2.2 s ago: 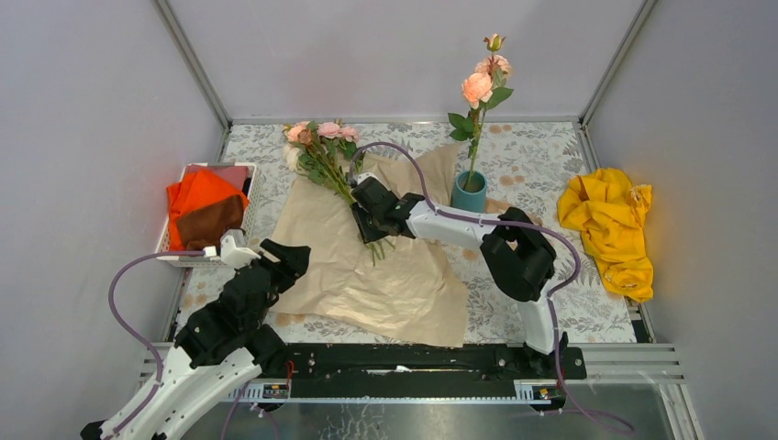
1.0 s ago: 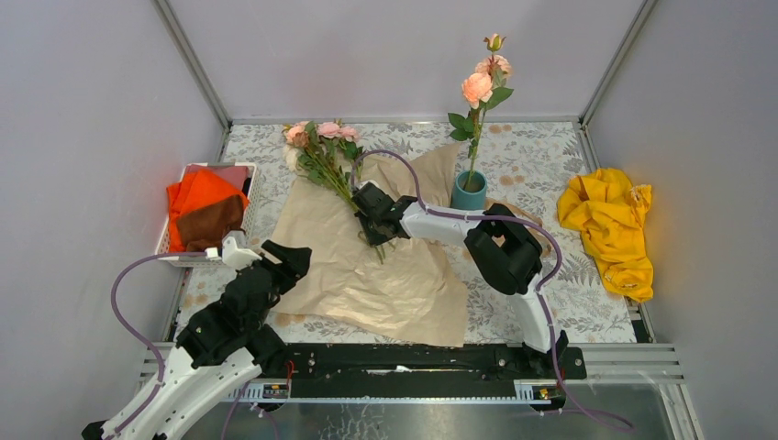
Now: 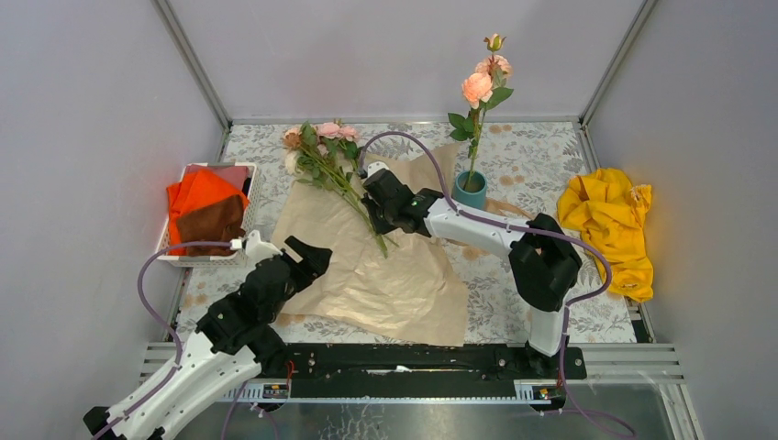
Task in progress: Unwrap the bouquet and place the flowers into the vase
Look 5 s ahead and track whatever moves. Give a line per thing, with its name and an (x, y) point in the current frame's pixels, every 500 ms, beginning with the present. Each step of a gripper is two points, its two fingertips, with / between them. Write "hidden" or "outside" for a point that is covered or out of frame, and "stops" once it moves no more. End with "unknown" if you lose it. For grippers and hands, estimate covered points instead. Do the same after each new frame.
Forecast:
brown rose stem: (331, 185) (328, 183) (325, 182) (322, 180) (340, 174) (342, 179) (360, 192) (373, 201) (384, 206) (388, 203) (393, 199)
robot's left gripper: (311, 263)/(329, 250) (332, 250)/(353, 236) (349, 217)/(365, 204) (364, 216)/(378, 205) (377, 209)/(377, 209) (381, 215)/(381, 215) (389, 235)/(389, 235) (402, 250)/(402, 250) (405, 256)/(405, 256) (404, 257)/(404, 257) (397, 256)/(404, 256)
robot's right gripper: (376, 224)/(376, 224) (382, 224)/(382, 224) (385, 237)/(385, 237) (382, 240)/(382, 240) (385, 249)/(385, 249) (388, 240)/(400, 234) (385, 204)/(411, 191) (368, 195)/(392, 181) (373, 183)/(387, 175) (380, 181)/(380, 180) (381, 177)/(382, 177)

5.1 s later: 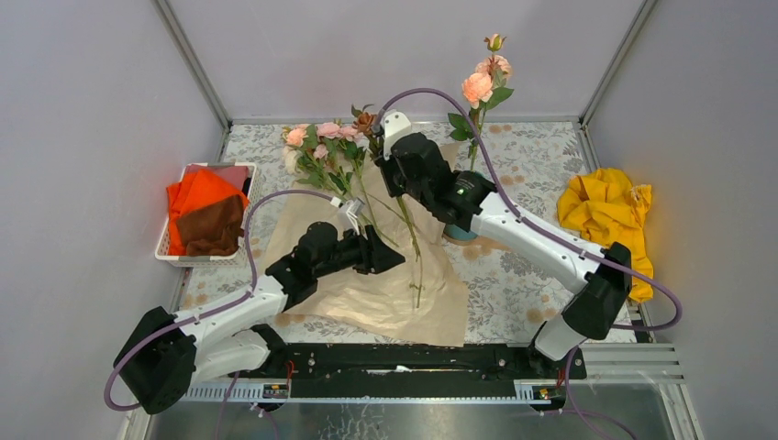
brown rose stem: (394, 198) (437, 149) (499, 118) (520, 110) (509, 108) (498, 106) (490, 108) (483, 119) (478, 131) (473, 142) (472, 153)
robot's left gripper: (395, 256)/(405, 257) (391, 259)/(403, 260) (391, 259)/(403, 260) (389, 262)/(401, 262) (388, 263)/(400, 263) (387, 265)/(399, 265) (385, 268)/(398, 268) stops
robot's right gripper: (385, 170)/(385, 170) (421, 124)/(421, 124) (510, 86)/(510, 86) (521, 71)/(521, 71) (507, 64)/(507, 64) (506, 61)/(506, 61) (498, 72)/(498, 72) (488, 85)/(488, 85) (478, 99)/(479, 99) (471, 118)/(471, 118) (470, 133)/(470, 133)

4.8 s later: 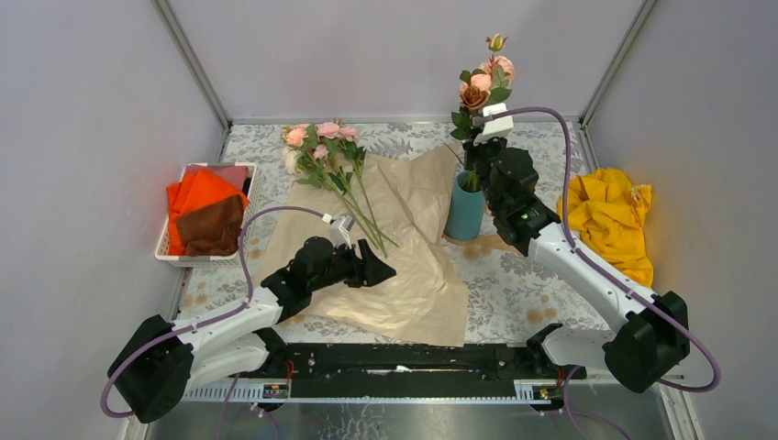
robot's left gripper: (383, 270)/(395, 270) (383, 271)/(395, 271) (383, 271)/(395, 271) (382, 274)/(394, 273) (381, 274)/(394, 273) (364, 253)/(379, 250) (325, 238)/(345, 228) (288, 248)/(306, 232) (292, 250)/(310, 235) (295, 252)/(314, 238) (297, 254)/(316, 240)
robot's right gripper: (469, 128)/(469, 128) (471, 141)/(471, 141) (461, 147)/(484, 142) (459, 151)/(496, 143) (470, 150)/(511, 143) (459, 154)/(495, 135) (402, 204)/(428, 177) (370, 252)/(388, 233) (379, 254)/(390, 245) (387, 239)/(396, 233) (385, 244)/(392, 238)

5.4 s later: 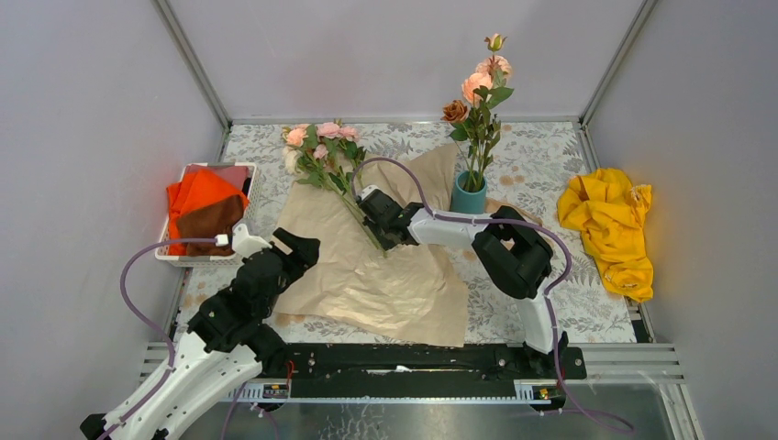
white flower stem: (333, 194) (334, 192) (334, 191) (334, 191) (336, 199) (338, 207) stops
robot's left gripper: (298, 254)/(317, 240) (304, 255)/(323, 242) (307, 257)/(327, 244) (310, 258)/(329, 246) (318, 255)/(337, 243) (319, 251)/(338, 239) (300, 244)/(320, 230) (299, 248)/(319, 234) (299, 251)/(320, 237) (300, 252)/(321, 238) (308, 254)/(330, 241)
robot's right gripper: (386, 240)/(390, 238) (388, 240)/(388, 239) (382, 225)/(382, 225) (380, 223)/(380, 223) (379, 219)/(380, 218) (388, 239)/(393, 235) (375, 249)/(383, 243) (367, 259)/(373, 254) (370, 251)/(376, 246) stops

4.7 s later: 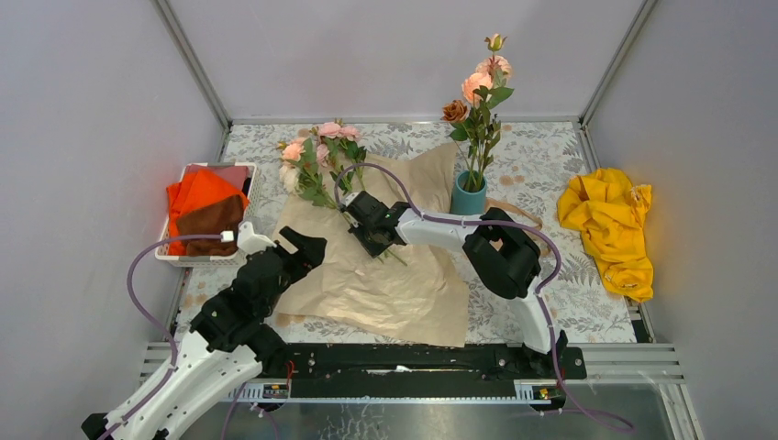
peach rose stem: (326, 192) (322, 193) (316, 195) (317, 196) (318, 196) (320, 195) (320, 192) (320, 185) (353, 186) (363, 193) (363, 198)
robot's left gripper: (302, 253)/(323, 239) (313, 254)/(334, 240) (321, 241)/(339, 225) (336, 230)/(347, 216) (351, 232)/(356, 224) (354, 230)/(355, 228) (356, 230)/(356, 230) (359, 233)/(359, 233) (381, 251)/(381, 251) (387, 260)/(387, 260) (390, 264)/(390, 264)
robot's right gripper: (373, 250)/(373, 250) (367, 241)/(367, 241) (367, 242)/(367, 242) (368, 245)/(368, 245) (366, 247)/(366, 247) (364, 253)/(364, 253) (363, 259)/(365, 257) (364, 226)/(380, 215) (360, 193)/(378, 182) (366, 179)/(383, 171) (363, 187)/(376, 180)

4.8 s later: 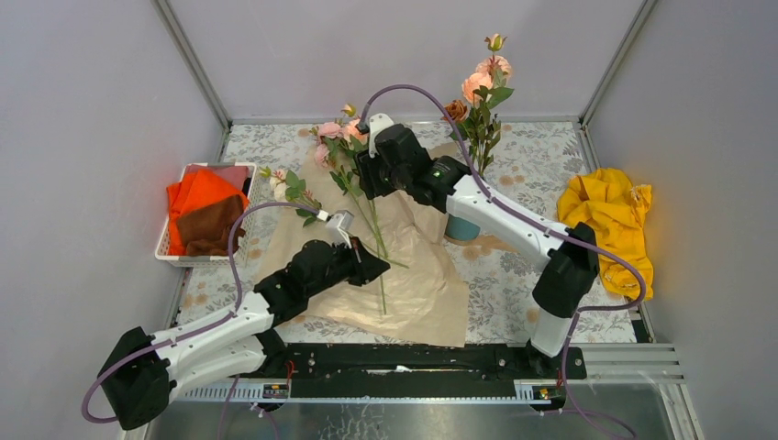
peach rose stem: (363, 197) (362, 200) (360, 198) (374, 177) (416, 133) (463, 106) (492, 89) (490, 85) (490, 89) (492, 102) (490, 114)
robot's right gripper: (361, 185)/(377, 177) (365, 182)/(370, 180) (364, 181)/(364, 181) (372, 170)/(372, 170) (417, 140)/(417, 140) (474, 111)/(474, 111) (488, 84)/(488, 84) (486, 63)/(486, 63) (490, 74)/(490, 74) (497, 91)/(497, 91) (491, 107)/(491, 107)

